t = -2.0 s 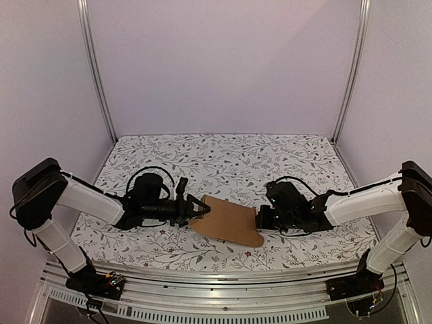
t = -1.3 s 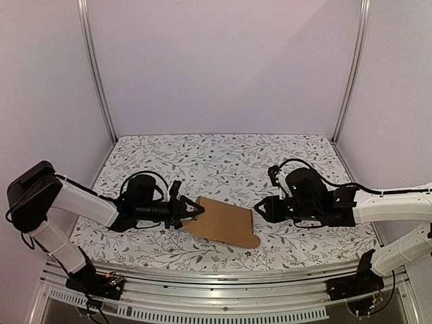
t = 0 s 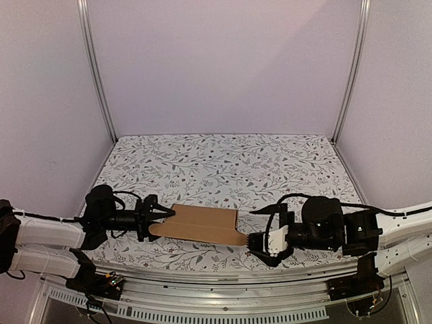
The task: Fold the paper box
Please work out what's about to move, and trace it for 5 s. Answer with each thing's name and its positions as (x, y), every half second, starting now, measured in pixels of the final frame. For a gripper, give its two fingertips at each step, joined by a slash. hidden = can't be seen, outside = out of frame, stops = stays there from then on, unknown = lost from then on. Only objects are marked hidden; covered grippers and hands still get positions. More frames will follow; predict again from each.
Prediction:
brown cardboard box: (201, 225) (190, 236) (187, 238) (186, 238) (186, 237) (200, 229) (214, 228) (216, 233) (214, 239) stops
robot's left gripper: (175, 227)/(174, 213) (164, 233)/(163, 219) (162, 235)/(159, 221) (161, 236)/(159, 222) (160, 237)/(157, 219) (151, 227)/(154, 212) (138, 210)/(147, 203) (154, 208)/(170, 214) (161, 215)/(175, 223) (172, 220)/(176, 223) (177, 223)/(177, 223)
robot's right gripper: (250, 251)/(250, 213) (231, 253)/(233, 220) (220, 253)/(220, 230) (217, 246)/(218, 231) (217, 245)/(218, 231) (230, 240)/(233, 222) (244, 242)/(246, 223) (242, 247)/(245, 232) (243, 253)/(244, 238) stops

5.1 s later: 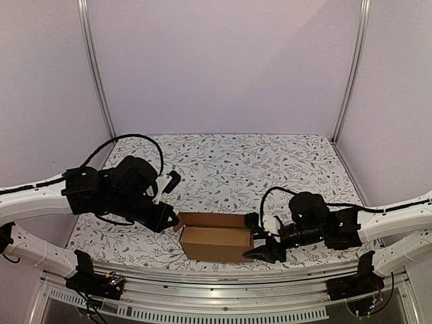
robot's right gripper: (244, 255)/(245, 239) (245, 255)/(248, 239) (239, 254)/(244, 239) (235, 256)/(241, 241) (232, 255)/(238, 241) (231, 252)/(241, 233) (239, 250)/(250, 229) (246, 241)/(256, 222) (249, 243)/(254, 232) (250, 242)/(253, 235) (248, 239)/(248, 239)

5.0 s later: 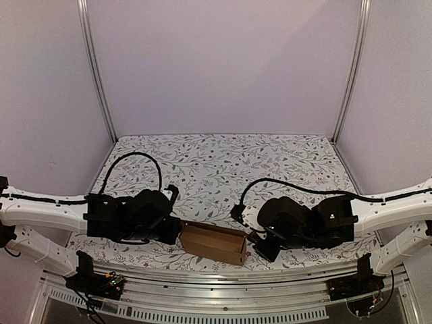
brown cardboard box: (213, 243) (214, 241) (212, 240) (212, 239) (213, 238) (215, 238) (216, 239) (217, 240) (220, 241) (224, 243) (225, 242)
robot's left gripper: (181, 229)/(181, 229) (182, 228)/(182, 228) (179, 228)/(180, 228) (180, 229)/(180, 229) (182, 230)/(183, 230) (183, 232)/(184, 232) (186, 233)/(186, 233) (189, 233)/(189, 233) (189, 233)/(190, 233) (192, 236)/(193, 236) (193, 238)/(193, 238)
robot's right gripper: (248, 239)/(248, 239) (247, 236)/(247, 236) (240, 236)/(240, 236) (240, 233)/(240, 233) (242, 232)/(242, 232) (243, 229)/(243, 229) (248, 235)/(248, 235) (250, 235)/(250, 235) (249, 238)/(251, 238) (247, 239)/(256, 236) (248, 231)/(258, 227)

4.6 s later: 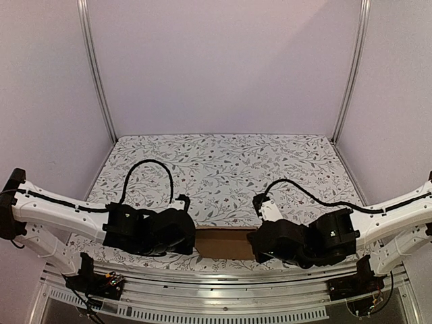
brown cardboard box: (225, 243) (225, 242) (225, 241) (225, 240) (224, 239) (223, 238) (221, 237) (221, 236) (222, 235) stops
robot's left gripper: (193, 237)/(193, 237) (192, 238)/(193, 238) (186, 235)/(187, 235) (190, 234)/(190, 234) (191, 235)/(192, 235) (187, 239)/(197, 239) (188, 233)/(190, 233) (194, 222)/(195, 222) (195, 227)/(195, 227) stops
robot's right gripper: (247, 237)/(256, 234) (249, 230)/(260, 225) (243, 219)/(254, 213) (221, 215)/(221, 215) (216, 224)/(216, 224) (217, 228)/(217, 228) (217, 230)/(217, 230) (216, 230)/(216, 230) (217, 230)/(217, 230) (222, 226)/(222, 226) (246, 209)/(246, 209)

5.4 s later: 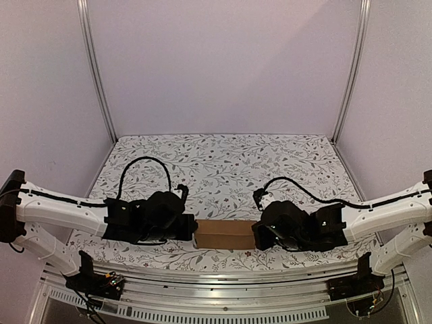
brown cardboard box: (225, 234) (225, 234) (225, 231) (224, 229) (223, 229) (221, 222) (215, 217) (212, 215) stops
robot's left gripper: (196, 226)/(196, 226) (196, 226)/(196, 226) (193, 227)/(194, 227) (189, 209)/(189, 209) (188, 211)/(188, 211) (196, 217)/(196, 217) (197, 218)/(197, 218) (197, 209)/(197, 209) (199, 211)/(199, 211) stops
robot's right gripper: (253, 229)/(253, 229) (253, 228)/(253, 228) (250, 223)/(250, 223) (244, 242)/(244, 242) (250, 235)/(250, 235) (240, 220)/(240, 220) (222, 212)/(222, 212) (229, 216)/(229, 216) (225, 221)/(225, 221) (216, 220)/(216, 220) (219, 219)/(219, 219)

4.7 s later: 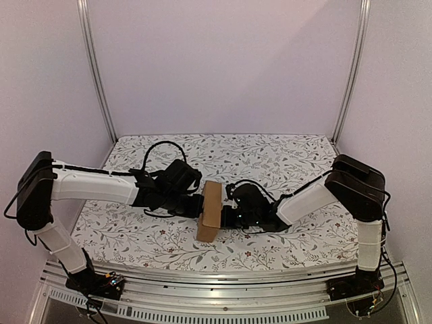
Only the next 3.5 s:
brown cardboard box: (210, 211) (212, 212) (223, 215) (232, 217) stops
robot's left gripper: (201, 211)/(202, 211) (204, 210)/(204, 210) (211, 207)/(211, 207) (211, 203)/(212, 203) (188, 181)/(204, 184) (155, 162)/(184, 170) (117, 144)/(145, 147) (105, 161)/(131, 162)
robot's right gripper: (216, 219)/(216, 219) (225, 218)/(225, 218) (244, 219)/(245, 219) (264, 212)/(268, 211) (266, 200)/(290, 193) (279, 180)/(308, 170) (304, 160)/(334, 152) (333, 158)/(360, 159)

